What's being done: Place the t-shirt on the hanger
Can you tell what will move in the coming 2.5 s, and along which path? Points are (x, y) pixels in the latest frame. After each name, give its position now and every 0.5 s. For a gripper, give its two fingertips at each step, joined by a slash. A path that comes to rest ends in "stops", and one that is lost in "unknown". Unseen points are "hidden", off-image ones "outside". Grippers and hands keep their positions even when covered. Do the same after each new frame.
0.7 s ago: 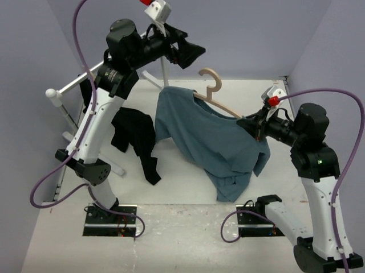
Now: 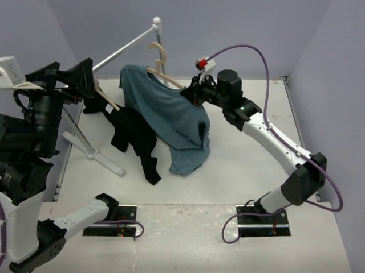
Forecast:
teal t-shirt: (169, 118) (161, 112) (153, 100) (151, 105) stops
wooden hanger: (161, 72) (144, 63) (139, 53) (137, 64) stops
black t-shirt: (125, 127) (125, 127) (120, 122) stops
robot's left gripper: (60, 61)/(91, 58) (73, 79)/(104, 78) (86, 97)/(114, 98) (78, 114)/(107, 112) (86, 138)/(112, 135) (85, 141)/(110, 136)
robot's right gripper: (182, 92)/(183, 91) (161, 83)/(162, 83) (155, 75)/(156, 74) (155, 92)/(166, 86) (210, 90)/(234, 87) (260, 136)/(284, 139)

